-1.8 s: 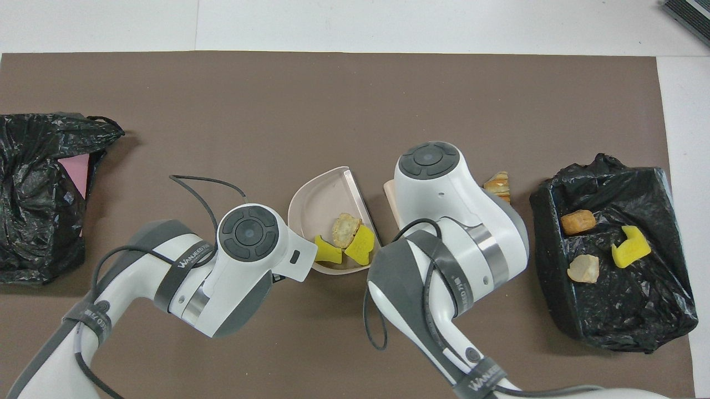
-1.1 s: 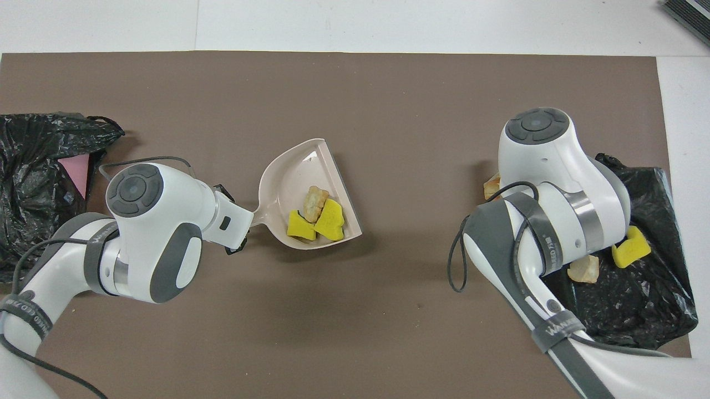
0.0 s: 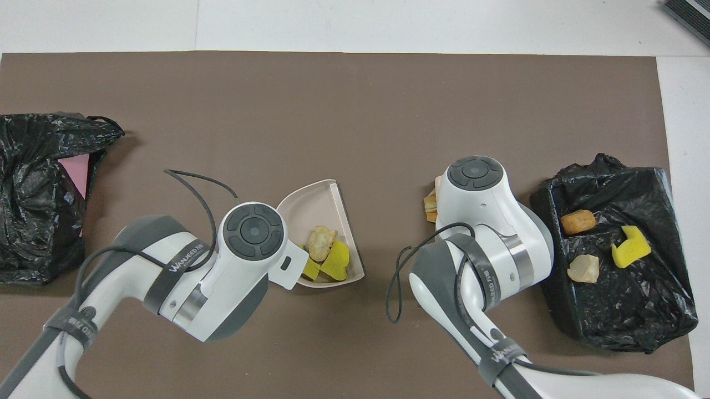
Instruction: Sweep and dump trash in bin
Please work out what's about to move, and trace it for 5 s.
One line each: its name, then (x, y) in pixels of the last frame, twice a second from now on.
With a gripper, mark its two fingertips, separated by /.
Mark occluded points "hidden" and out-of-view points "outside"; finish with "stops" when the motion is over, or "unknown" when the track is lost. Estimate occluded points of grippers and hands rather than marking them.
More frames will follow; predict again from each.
beige dustpan: (309, 237) (309, 245) (311, 245) (317, 249) (316, 237) (309, 221) (293, 195) (262, 164) (188, 165) (94, 169) (27, 190)
beige hand brush: (453, 225) (413, 237) (408, 239) (367, 266) (368, 262) (377, 258) (382, 259) (386, 268) (369, 296) (349, 319) (349, 326)
striped croissant piece: (436, 205) (399, 218) (395, 219) (347, 244) (348, 229) (346, 209) (328, 182) (298, 151) (226, 157) (136, 161) (68, 181)
pale bread chunk: (321, 242) (322, 249) (323, 250) (328, 255) (325, 241) (321, 225) (301, 200) (270, 170) (197, 171) (109, 175) (41, 194)
yellow sponge scrap: (327, 263) (331, 270) (332, 272) (334, 277) (332, 263) (329, 247) (311, 222) (281, 193) (203, 201) (112, 210) (43, 228)
robot's left gripper: (253, 266)/(250, 253) (254, 273)/(250, 260) (262, 278)/(258, 264) (269, 274)/(265, 261) (263, 258)/(259, 245) (266, 252)/(262, 240) (234, 220)/(229, 207) (176, 197)/(172, 183) (96, 195)/(95, 180) (23, 199)/(22, 182) outside
robot's right gripper: (452, 285)/(440, 286) (423, 297)/(412, 298) (396, 317)/(384, 319) (379, 333)/(367, 335) (388, 324)/(375, 326) (395, 321)/(381, 322) (401, 321)/(388, 323) (402, 339)/(389, 342) (374, 362)/(361, 364) (354, 371)/(342, 371) (358, 379)/(346, 379)

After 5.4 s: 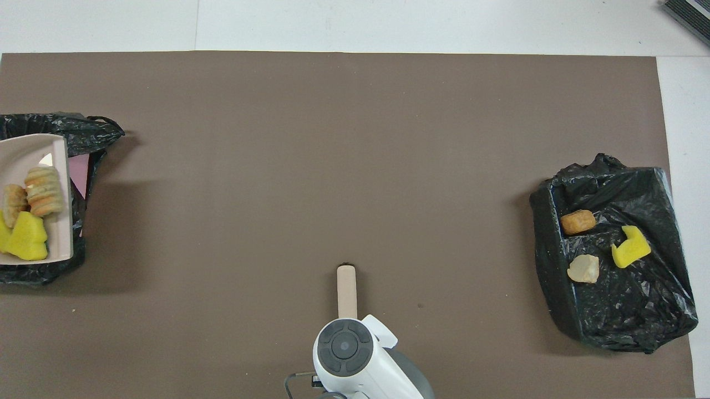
beige dustpan: (4, 199) (1, 183) hidden hidden (4, 188) (19, 187) (125, 181) (201, 183) (270, 190) (320, 204) (341, 206)
beige hand brush: (349, 329) (355, 348) stops
striped croissant piece: (43, 191) hidden (18, 196) (6, 206) hidden hidden hidden hidden (6, 206) stops
pale bread chunk: (16, 204) hidden hidden (31, 194) (31, 194) hidden hidden hidden (31, 194) stops
yellow sponge scrap: (19, 237) hidden hidden (1, 237) hidden (1, 237) hidden hidden hidden (1, 237) (1, 237)
robot's left gripper: outside outside outside outside outside outside (103, 238)/(86, 230) (207, 233)/(190, 230) (284, 248)/(268, 245) (333, 249)/(319, 247) (345, 242)/(328, 242)
robot's right gripper: (359, 397)/(347, 398) outside outside (365, 379)/(336, 380) (410, 295)/(367, 289) (489, 232)/(439, 219) (583, 206)/(525, 193) (628, 211)/(566, 200) (638, 212)/(575, 203) (640, 217)/(577, 208) (641, 218)/(578, 210)

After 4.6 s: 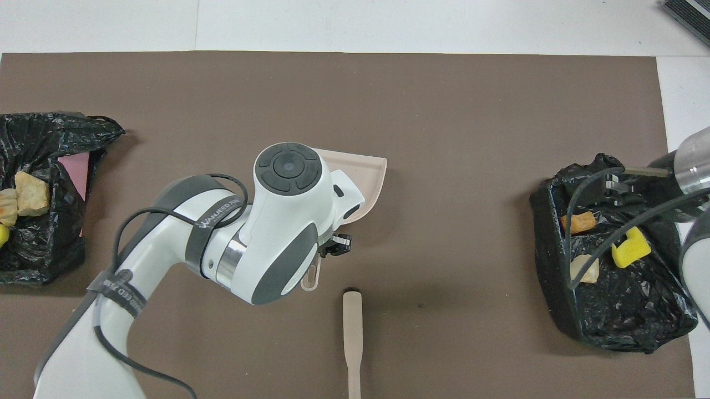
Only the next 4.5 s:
robot's left gripper: (338, 248)/(323, 247) (348, 240)/(323, 239) (314, 199)/(271, 203) (244, 157)/(199, 167) (164, 154)/(115, 160) (108, 153)/(54, 151) (93, 164)/(37, 158) (72, 193)/(12, 187) (68, 203)/(7, 197) (69, 205)/(7, 199)

